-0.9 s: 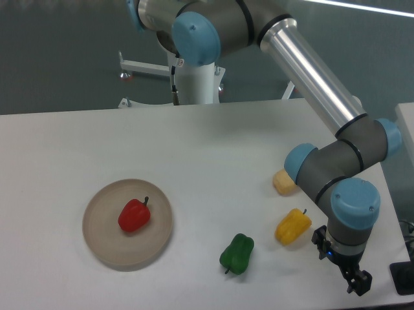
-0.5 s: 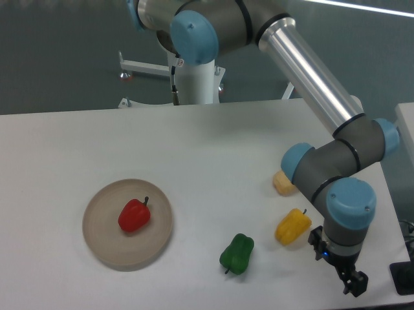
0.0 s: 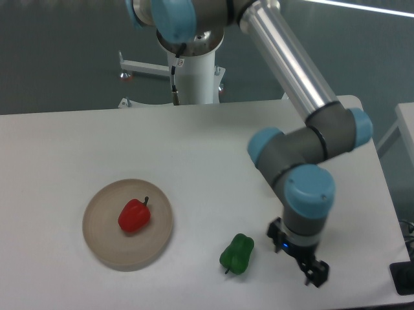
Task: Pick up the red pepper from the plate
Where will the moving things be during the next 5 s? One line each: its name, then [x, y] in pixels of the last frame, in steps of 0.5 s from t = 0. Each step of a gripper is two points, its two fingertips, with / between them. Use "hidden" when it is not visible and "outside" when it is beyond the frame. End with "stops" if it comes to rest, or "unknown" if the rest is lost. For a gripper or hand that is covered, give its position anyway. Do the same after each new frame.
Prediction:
red bell pepper: [135, 216] [135, 216] [135, 216] [135, 216] [135, 216] [135, 216] [135, 216] [135, 216] [134, 216] [133, 215] [148, 213]
gripper: [309, 283]/[281, 253] [242, 241]/[211, 217] [177, 218]/[145, 201] [159, 214]/[131, 196] [149, 216]/[122, 197] [146, 221]/[119, 202] [146, 222]/[120, 203] [146, 223]/[121, 204] [145, 222]/[123, 206] [142, 220]/[125, 208] [142, 219]/[126, 207]

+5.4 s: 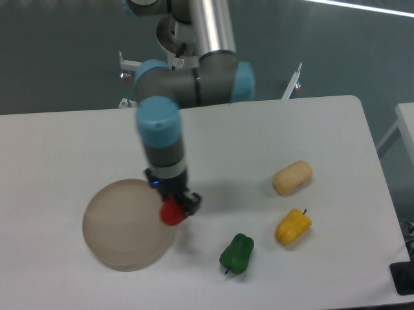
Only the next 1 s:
red bell pepper: [174, 209] [234, 201] [242, 202]
gripper: [180, 214]/[162, 202] [249, 205]/[231, 191] [255, 208]/[237, 195]

